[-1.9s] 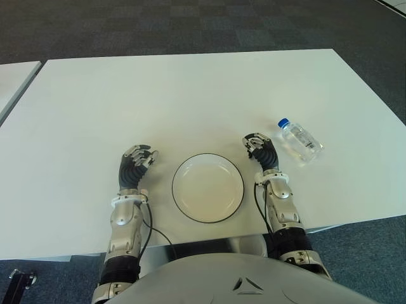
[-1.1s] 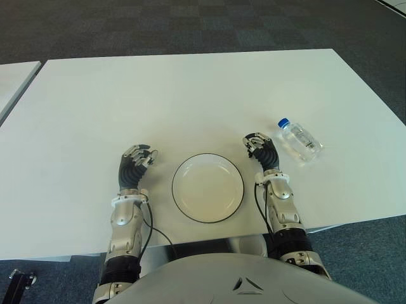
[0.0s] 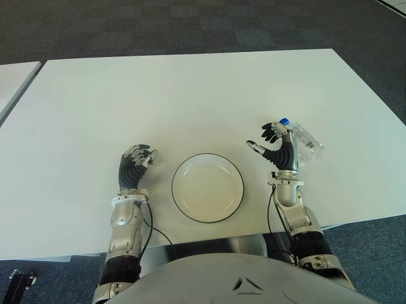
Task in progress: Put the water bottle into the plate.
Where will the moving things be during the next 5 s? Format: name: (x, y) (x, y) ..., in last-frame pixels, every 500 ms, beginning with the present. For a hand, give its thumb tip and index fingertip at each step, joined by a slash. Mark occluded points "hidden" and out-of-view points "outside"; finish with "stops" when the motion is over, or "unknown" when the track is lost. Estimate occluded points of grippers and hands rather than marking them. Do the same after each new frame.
right robot hand: (247, 142)/(262, 127) (259, 141)/(288, 110) (264, 128)/(295, 102) (268, 115)/(303, 93) (269, 113)/(302, 96) (266, 119)/(296, 106) (265, 125)/(292, 113) (263, 131)/(288, 119) (261, 133)/(285, 120) (263, 131)/(287, 119) (265, 131)/(285, 121)

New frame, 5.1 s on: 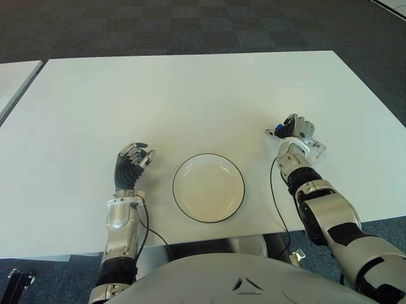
clear water bottle with blue cap: (302, 143) (303, 143) (297, 142) (291, 142) (290, 142) (290, 142) stops
right robot hand: (266, 131)/(285, 122) (266, 130)/(284, 120) (261, 125)/(279, 117) (256, 121)/(273, 114) (250, 116)/(270, 108) (251, 114)/(271, 105) (251, 116)/(272, 103) (254, 121)/(278, 107) (258, 127)/(283, 111) (262, 130)/(288, 116) (263, 133)/(289, 120)

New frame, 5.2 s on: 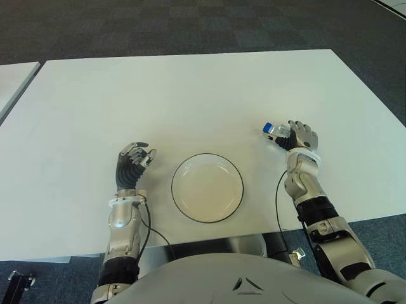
clear water bottle with blue cap: (292, 139) (291, 135) (289, 133) (287, 132) (287, 132) (287, 132) (287, 131) (285, 128) (281, 123) (274, 123) (257, 134)
right robot hand: (263, 134)/(289, 122) (263, 129)/(289, 117) (261, 131)/(288, 116) (261, 134)/(286, 117) (261, 135)/(284, 118) (262, 135)/(285, 118) (262, 133)/(285, 118) (263, 128)/(283, 116) (260, 121)/(284, 111) (251, 124)/(278, 110) (236, 141)/(256, 119)

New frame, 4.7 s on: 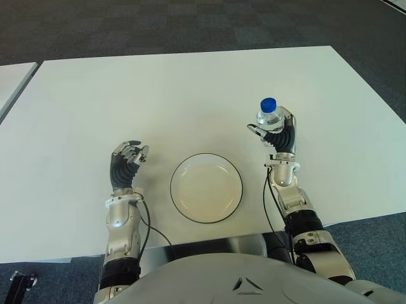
clear water bottle with blue cap: (271, 123) (247, 141) (224, 159) (210, 171) (211, 174) (211, 178) (211, 182) (209, 186) (209, 195) stops
right robot hand: (247, 125)/(275, 110) (229, 151)/(244, 125) (210, 177)/(212, 140) (200, 194)/(196, 151) (203, 198)/(201, 156) (206, 202)/(206, 161) (206, 204)/(199, 161) (205, 204)/(189, 159) (200, 199)/(184, 154) (198, 195)/(184, 147) (198, 191)/(187, 141)

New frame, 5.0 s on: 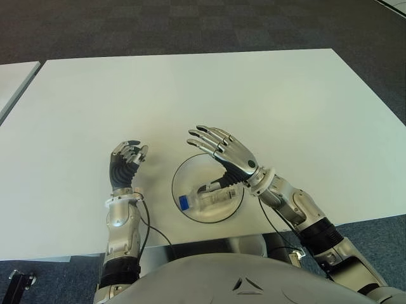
right robot hand: (198, 191)/(187, 141) (202, 179)/(196, 127) (214, 149)/(236, 96) (235, 131)/(270, 95) (247, 128)/(273, 99) (247, 130)/(266, 108) (245, 134)/(261, 115) (244, 137)/(258, 121) (243, 139)/(255, 125) (243, 138)/(253, 126) (242, 137)/(252, 127)

